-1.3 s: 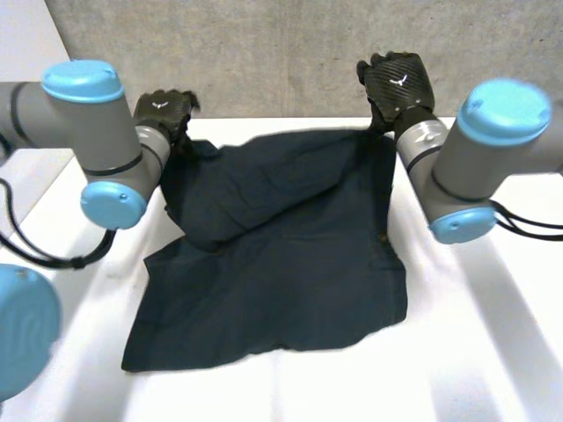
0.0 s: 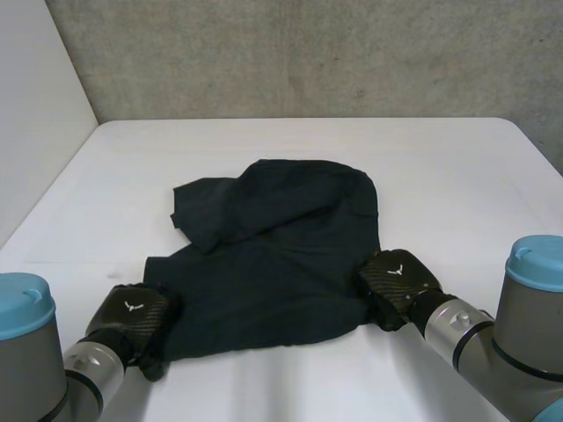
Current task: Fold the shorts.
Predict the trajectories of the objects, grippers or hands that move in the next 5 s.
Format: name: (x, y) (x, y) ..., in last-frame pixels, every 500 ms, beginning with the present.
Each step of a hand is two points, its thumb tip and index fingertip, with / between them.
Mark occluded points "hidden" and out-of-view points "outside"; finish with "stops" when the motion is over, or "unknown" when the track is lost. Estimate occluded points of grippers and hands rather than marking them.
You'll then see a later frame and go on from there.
dark shorts: (268, 266) (269, 240) (271, 197) (274, 141) (279, 166) (274, 217) (272, 237) (275, 252) (280, 268) (284, 266) (289, 251)
left robot hand: (155, 374)/(174, 305) (138, 305)/(159, 247) (141, 202)/(156, 154) (157, 77)/(162, 37) (189, 181)/(190, 137) (174, 289)/(185, 241) (161, 346)/(176, 288) (161, 315)/(176, 264) (164, 265)/(178, 225) (169, 250)/(183, 206) (176, 258)/(191, 201)
right robot hand: (380, 323)/(358, 281) (399, 270)/(378, 222) (397, 185)/(379, 138) (380, 79)/(368, 40) (375, 179)/(363, 134) (384, 273)/(362, 232) (386, 314)/(362, 268) (388, 305)/(364, 265) (390, 287)/(367, 255) (394, 278)/(373, 247) (398, 276)/(383, 242)

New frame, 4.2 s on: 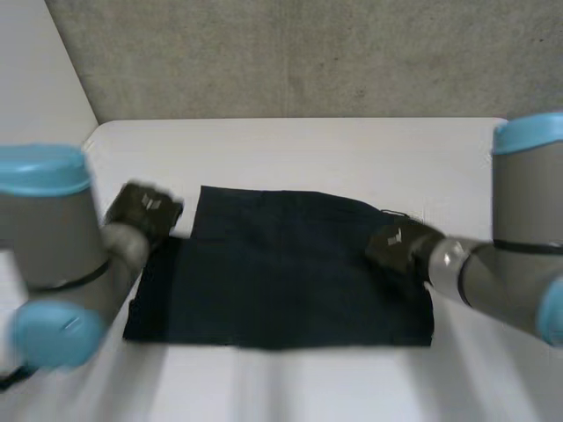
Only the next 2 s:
dark shorts: (281, 274) (286, 260) (291, 246) (296, 231) (348, 246)
left robot hand: (165, 244)/(179, 209) (172, 253)/(186, 204) (179, 262)/(194, 199) (186, 271)/(201, 194) (190, 266)/(199, 185)
right robot hand: (391, 280)/(368, 251) (395, 278)/(377, 245) (399, 275)/(386, 239) (403, 273)/(396, 234) (456, 238)/(438, 200)

